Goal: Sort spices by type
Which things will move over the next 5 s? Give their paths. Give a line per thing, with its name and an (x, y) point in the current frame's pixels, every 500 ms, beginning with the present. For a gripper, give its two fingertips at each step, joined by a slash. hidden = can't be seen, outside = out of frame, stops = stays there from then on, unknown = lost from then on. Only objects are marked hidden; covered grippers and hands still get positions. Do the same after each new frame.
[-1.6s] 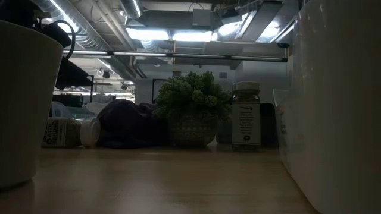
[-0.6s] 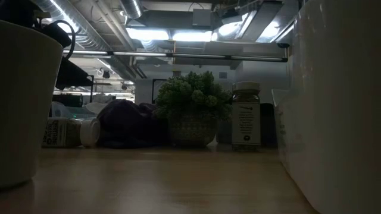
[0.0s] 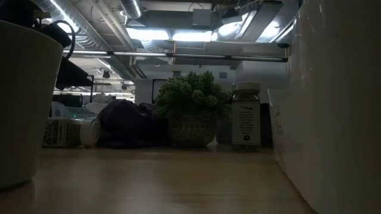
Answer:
red spice container: hidden hidden hidden hidden (255, 43) (236, 45) (227, 43) (222, 40) (217, 37) (217, 34) (218, 32)
robot's left gripper: (91, 85)/(86, 78) (91, 85)/(86, 78) (91, 85)/(86, 78) (102, 52)/(98, 44) (107, 22)/(102, 8) (140, 30)/(137, 18) (194, 38)/(196, 27) (208, 40)/(211, 29) (208, 42)/(211, 32) (209, 41)/(210, 34) (209, 34)/(211, 27)
robot's right gripper: outside outside outside (349, 35)/(330, 47) (276, 54)/(267, 61) (239, 55)/(235, 61) (233, 53)/(231, 59) (233, 53)/(231, 59) (221, 46)/(221, 53) (219, 44)/(218, 52) (225, 33)/(224, 42)

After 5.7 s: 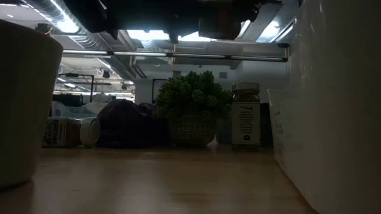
red spice container: (219, 21) (218, 18) (216, 14) (215, 7) (214, 6) (214, 6) (214, 6) (213, 5) (213, 4) stops
robot's left gripper: (211, 24)/(213, 16) (210, 16)/(212, 6) (209, 12)/(212, 3) (207, 0)/outside outside outside outside outside outside outside outside
robot's right gripper: (230, 16)/(229, 27) (228, 11)/(226, 21) (224, 12)/(223, 21) (219, 4)/(218, 14) outside/(217, 2) (216, 1)/(216, 11) (217, 2)/(218, 14) outside/(253, 4) outside/(247, 12) (228, 1)/(224, 17) (230, 12)/(224, 27)

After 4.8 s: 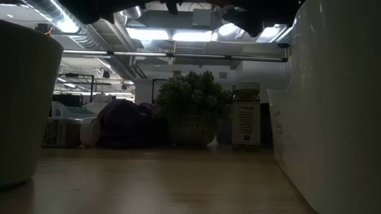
red spice container: (213, 1) (214, 2) (213, 3) (212, 4) (212, 5) (225, 10) (263, 26) (292, 37) hidden hidden hidden
robot's left gripper: outside outside outside outside outside (211, 1)/outside (210, 25)/(211, 6) (209, 29)/(210, 11) (209, 31)/(210, 14) (208, 34)/(209, 17) (208, 35)/(209, 18)
robot's right gripper: (229, 2)/(223, 18) (230, 7)/(224, 24) outside/(224, 8) outside/(217, 4) outside outside/(224, 11) (264, 23)/(263, 31) (312, 45)/(314, 48) (315, 61)/(314, 60) (315, 71)/(313, 70) (324, 104)/(320, 104)

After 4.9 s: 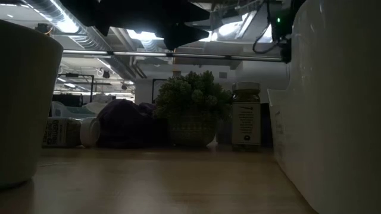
robot's left gripper: (208, 35)/(209, 18) (208, 35)/(209, 18) (208, 35)/(209, 18) (208, 35)/(209, 18) (205, 31)/(207, 14) (201, 41)/(204, 27) (201, 42)/(204, 28) (201, 42)/(204, 28) (201, 42)/(204, 28) (199, 45)/(204, 33) (194, 53)/(200, 43)
robot's right gripper: (323, 97)/(319, 97) (326, 121)/(321, 120) (326, 122)/(321, 120) (317, 102)/(312, 102) (292, 96)/(287, 92) (291, 116)/(283, 114) (298, 133)/(288, 132) (295, 141)/(286, 139) (291, 137)/(284, 136) (274, 119)/(269, 119) (256, 104)/(252, 103)

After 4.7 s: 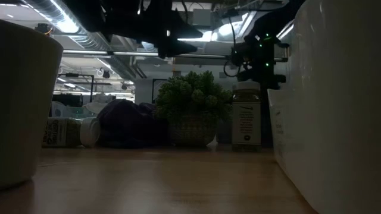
orange spice jar with black lid: hidden hidden hidden (218, 87) (214, 86) (214, 86) (214, 86) (214, 85) (192, 74) (155, 61) (116, 75)
robot's left gripper: (197, 49)/(202, 38) (193, 54)/(199, 44) (194, 56)/(200, 49) (193, 72)/(200, 72) (196, 74)/(203, 74) (197, 74)/(201, 74) (197, 74)/(201, 74) (197, 74)/(201, 74) (182, 67)/(185, 67) (144, 41)/(147, 38) (107, 65)/(110, 63)
robot's right gripper: (265, 112)/(261, 111) (246, 101)/(242, 100) (221, 92)/(217, 88) (210, 86)/(208, 82) (203, 82)/(201, 79) (203, 82)/(201, 79) (203, 82)/(201, 79) (201, 81)/(199, 78) (210, 65)/(210, 61) (223, 54)/(225, 54) (225, 53)/(227, 56)

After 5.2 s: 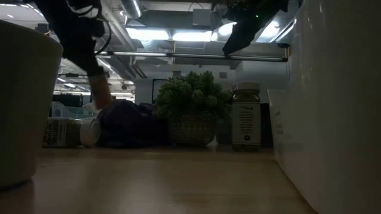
orange spice jar with black lid: (100, 88) (72, 104) (72, 105) (72, 107) (73, 108) (74, 110) stops
robot's left gripper: (95, 75)/(98, 73) (70, 90)/(76, 90) (76, 100)/(83, 100) (73, 100)/(79, 100) (74, 93)/(80, 93) (74, 93)/(80, 93) (78, 75)/(84, 73) (26, 42)/(34, 29) outside outside outside
robot's right gripper: (224, 52)/(226, 55) (224, 51)/(226, 55) (224, 52)/(226, 55) (224, 52)/(226, 56) (224, 52)/(226, 56) (225, 53)/(227, 57) (225, 53)/(227, 57) (225, 53)/(227, 57) (231, 58)/(233, 62) stops

